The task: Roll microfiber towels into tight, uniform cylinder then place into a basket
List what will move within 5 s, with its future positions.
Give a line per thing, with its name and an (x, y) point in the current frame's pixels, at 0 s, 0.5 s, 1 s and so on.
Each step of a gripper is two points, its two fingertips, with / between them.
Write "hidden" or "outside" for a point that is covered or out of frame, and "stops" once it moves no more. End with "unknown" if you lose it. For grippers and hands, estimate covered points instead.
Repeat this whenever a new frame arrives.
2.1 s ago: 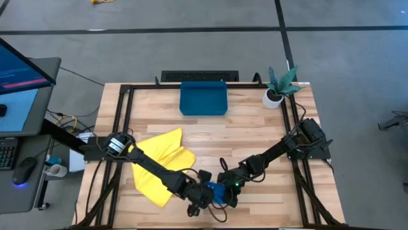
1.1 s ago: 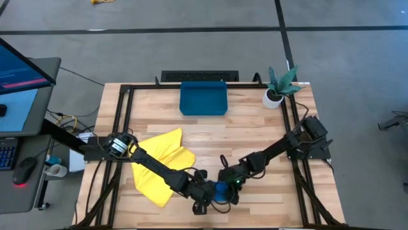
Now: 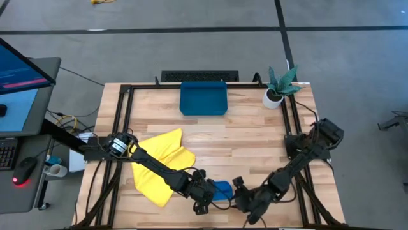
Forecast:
blue microfiber towel: (218, 191) (218, 190) (218, 187) (217, 185) (216, 182) (215, 180) (216, 181) (217, 186) (219, 190) stops
robot's left gripper: (208, 193)/(208, 193) (208, 193)/(208, 193) (209, 192)/(209, 192) (205, 186)/(205, 186) (204, 190)/(204, 190) (204, 184)/(203, 190) (205, 181)/(204, 186) (204, 187)/(204, 188) (204, 198)/(204, 199) stops
robot's right gripper: (231, 207)/(228, 200) (227, 199)/(226, 194) (227, 190)/(227, 186) (226, 186)/(227, 183) (225, 184)/(226, 181) (225, 184)/(226, 181) (225, 185)/(226, 182) (229, 194)/(230, 190) (230, 201)/(230, 193) (236, 203)/(234, 194) (230, 203)/(228, 195)

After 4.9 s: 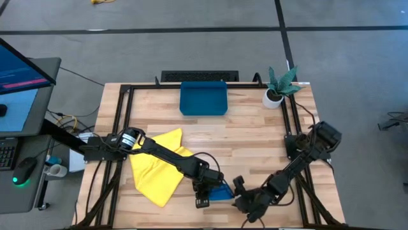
blue microfiber towel: (219, 192) (219, 191) (219, 191) (219, 192) (219, 193) (215, 194) (215, 195) (215, 195) (215, 199) stops
robot's left gripper: (205, 198)/(205, 199) (205, 199)/(205, 199) (205, 199)/(205, 199) (202, 196)/(202, 198) (201, 192)/(201, 198) (199, 193)/(199, 199) (205, 196)/(204, 203) (205, 195)/(204, 201) (203, 204)/(203, 207) (202, 203)/(202, 204) (201, 203)/(201, 203)
robot's right gripper: (231, 205)/(228, 197) (227, 198)/(225, 191) (225, 190)/(225, 189) (226, 199)/(226, 198) (226, 200)/(226, 199) (226, 202)/(226, 201) (224, 200)/(224, 199) (224, 201)/(225, 200) (224, 204)/(225, 203) (226, 208)/(227, 206) (230, 206)/(230, 201)

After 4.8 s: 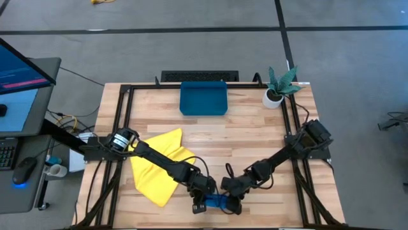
robot's left gripper: (202, 203)/(202, 204) (201, 202)/(201, 203) (201, 202)/(201, 203) (201, 202)/(201, 203) (201, 202)/(201, 203) (201, 201)/(202, 203) (202, 201)/(202, 207) (199, 198)/(199, 205) (203, 202)/(202, 208) (205, 196)/(204, 203) (199, 193)/(200, 199)
robot's right gripper: (227, 209)/(228, 204) (230, 215)/(229, 209) (225, 215)/(224, 211) (223, 208)/(222, 207) (221, 199)/(221, 199) (221, 193)/(221, 193) stops

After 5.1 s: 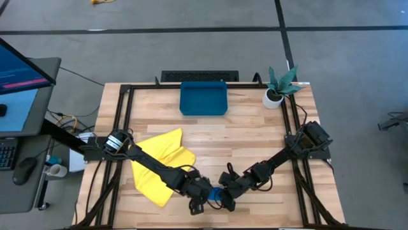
robot's left gripper: (199, 194)/(200, 200) (198, 197)/(199, 203) (197, 197)/(199, 203) (198, 197)/(199, 202) (198, 197)/(199, 203) (199, 194)/(200, 201) (197, 194)/(197, 201) (200, 191)/(199, 197) (199, 193)/(197, 199) (199, 188)/(197, 197) (197, 184)/(197, 186)
robot's right gripper: (221, 196)/(221, 195) (221, 195)/(222, 191) (229, 199)/(228, 193) (221, 200)/(219, 193) (219, 196)/(217, 188) (220, 190)/(219, 187) stops

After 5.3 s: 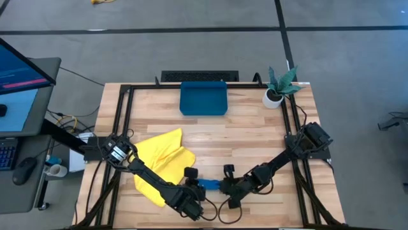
blue microfiber towel: (208, 185) (210, 176) (207, 162) (205, 141) (204, 120) (203, 113) (203, 109) (204, 107) (204, 109) (205, 111) (207, 112)
robot's left gripper: (198, 181)/(198, 183) (199, 176)/(198, 177) (196, 161)/(196, 162) (193, 140)/(193, 141) (192, 120)/(192, 121) (193, 104)/(194, 105) (193, 100)/(194, 101) (191, 106)/(191, 107) (192, 107)/(192, 109) (195, 100)/(196, 106) (190, 94)/(190, 100)
robot's right gripper: (220, 187)/(220, 186) (222, 179)/(221, 178) (217, 166)/(217, 164) (215, 144)/(215, 143) (213, 122)/(213, 120) (213, 105)/(213, 104) (214, 100)/(214, 99) (212, 105)/(212, 104) (214, 107)/(214, 105) (215, 108)/(215, 107) (215, 111)/(215, 108)

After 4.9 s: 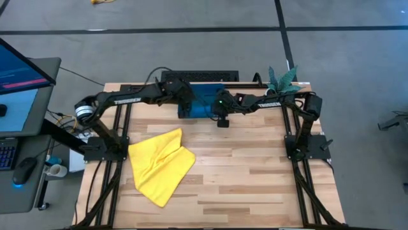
yellow microfiber towel: (161, 165) (161, 165) (161, 165) (161, 165) (161, 165) (161, 165) (162, 166) (167, 167) stops
robot's left gripper: (191, 96)/(192, 102) (187, 91)/(188, 96) (185, 93)/(186, 98) (185, 124)/(186, 130) (188, 154)/(189, 159) (189, 161)/(190, 165) (192, 163)/(193, 165) (203, 180)/(203, 181) (201, 181)/(201, 181) (191, 188)/(191, 188) (182, 201)/(182, 204)
robot's right gripper: (215, 110)/(215, 108) (216, 115)/(216, 107) (220, 107)/(220, 99) (222, 124)/(222, 117) (218, 132)/(218, 126) (218, 132)/(218, 126) (218, 133)/(218, 127) (218, 133)/(218, 127) (218, 142)/(218, 136) (218, 163)/(217, 157) (217, 173)/(215, 165)

